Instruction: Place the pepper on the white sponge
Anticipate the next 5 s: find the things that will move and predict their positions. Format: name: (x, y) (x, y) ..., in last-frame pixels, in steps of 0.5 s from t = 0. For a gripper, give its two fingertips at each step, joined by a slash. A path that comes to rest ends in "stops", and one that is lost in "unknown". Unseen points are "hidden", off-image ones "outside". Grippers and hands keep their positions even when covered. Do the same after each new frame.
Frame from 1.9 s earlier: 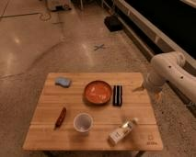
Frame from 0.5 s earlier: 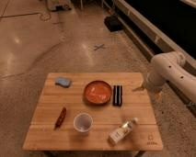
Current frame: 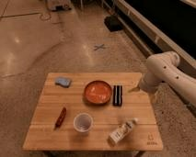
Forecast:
robot's right gripper: (149, 102)/(127, 93) (134, 102)/(112, 95) (112, 105)/(90, 100) (97, 109)/(74, 107) (83, 109)/(60, 108) (71, 111)/(49, 112) (69, 112)/(47, 114) (67, 114)/(45, 117) (66, 115)/(45, 118) (67, 116)/(46, 118) (64, 117)/(50, 119)

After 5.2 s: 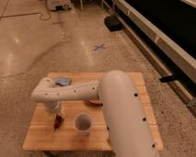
red chili pepper: (58, 119) (58, 119) (58, 119) (58, 119) (58, 119) (58, 119) (58, 119) (58, 119) (58, 114) (60, 107) (62, 98)
robot's right gripper: (64, 117)/(51, 119) (61, 111)/(55, 112) (62, 108)/(57, 109) (66, 108)/(50, 110) (65, 108)/(48, 110) (66, 108)/(48, 111) (66, 115)/(49, 117) (66, 118)/(51, 120) (59, 118)/(57, 118) (59, 107)/(58, 107) (60, 99)/(58, 99)

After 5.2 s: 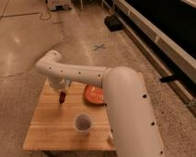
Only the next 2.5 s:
red chili pepper: (63, 94) (63, 92) (64, 91) (64, 89) (65, 87) (65, 86)
robot's right gripper: (62, 95)/(61, 95) (75, 91)/(74, 91) (78, 93)/(76, 93) (76, 88)/(74, 88) (71, 84)/(70, 84) (65, 85)/(64, 85)

